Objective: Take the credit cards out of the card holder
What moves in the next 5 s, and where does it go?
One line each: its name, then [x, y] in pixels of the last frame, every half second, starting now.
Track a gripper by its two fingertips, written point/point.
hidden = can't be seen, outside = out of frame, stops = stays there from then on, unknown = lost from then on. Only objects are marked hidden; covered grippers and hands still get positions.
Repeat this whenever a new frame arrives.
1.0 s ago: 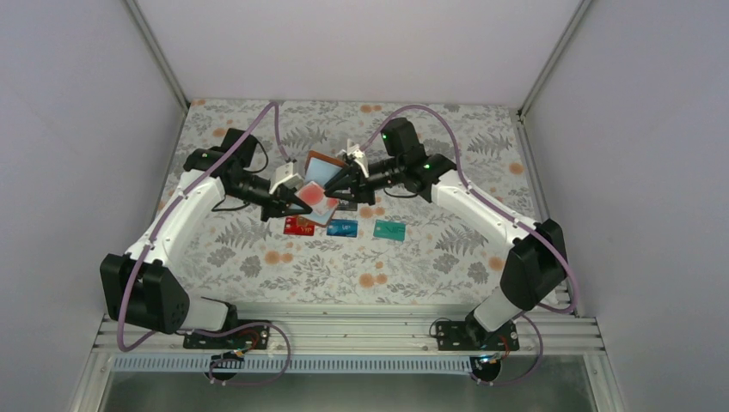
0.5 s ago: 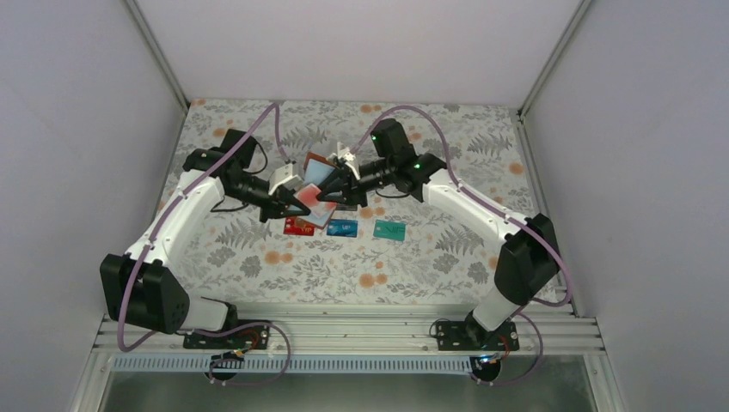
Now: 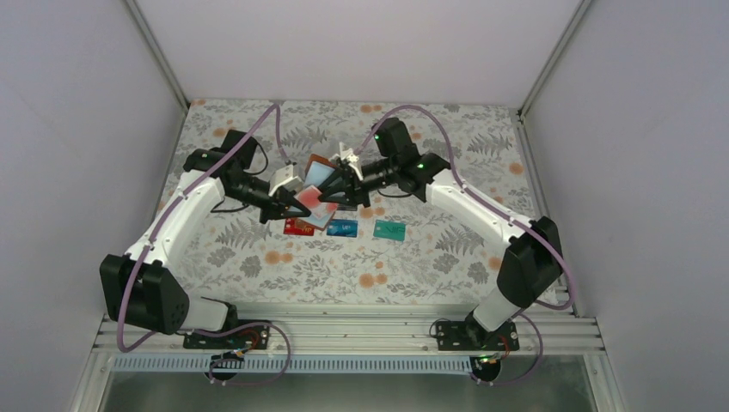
brown card holder with clear sleeves: [321, 191] [321, 192] [320, 192] [322, 194] [325, 195] [328, 196] [329, 196] [327, 197] [307, 191] [282, 182] [268, 178]
white card with red circles: [317, 201] [316, 201] [316, 202] [317, 203] [320, 204] [325, 203] [328, 202] [331, 196] [333, 218] [334, 251] [336, 265]
robot's left gripper: [311, 212]/[311, 212] [311, 212]/[311, 212] [310, 213]/[310, 213] [310, 215]/[310, 215] [311, 216]/[311, 217] [314, 214]/[314, 214] [315, 214]/[315, 214] [313, 213]/[313, 213] [281, 205]/[282, 205] [263, 195]/[263, 195] [263, 195]/[263, 195]
robot's right gripper: [320, 198]/[319, 190] [321, 189]/[322, 183] [316, 195]/[316, 190] [318, 202]/[318, 202] [321, 199]/[321, 198] [326, 198]/[326, 197] [329, 197]/[329, 196] [329, 190]/[329, 190] [375, 142]/[376, 142] [333, 261]/[333, 260] [335, 258]/[335, 257]

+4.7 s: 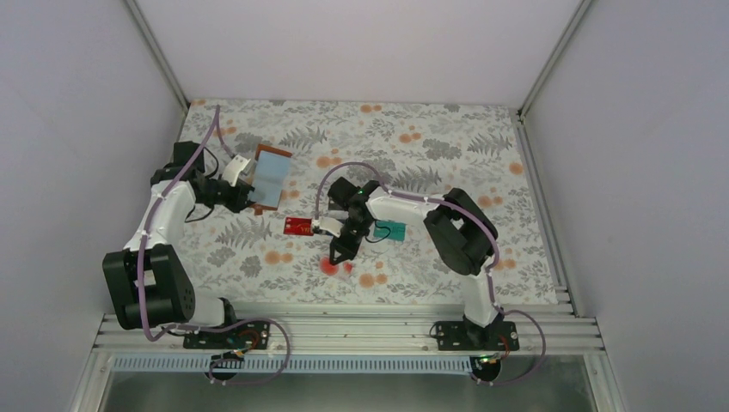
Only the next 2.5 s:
brown card holder with clear sleeves: [270, 178] [266, 178] [261, 178] [259, 179] [259, 184] [260, 189]
robot's left gripper: [263, 195]/[263, 195] [263, 195]/[263, 195] [263, 194]/[263, 194] [250, 196]/[258, 196] [200, 172]/[229, 175] [219, 187]/[251, 190]
robot's right gripper: [333, 263]/[333, 263] [335, 259]/[338, 250] [320, 197]/[329, 179] [401, 148]/[418, 142] [474, 147]/[503, 154] [476, 191]/[508, 199]

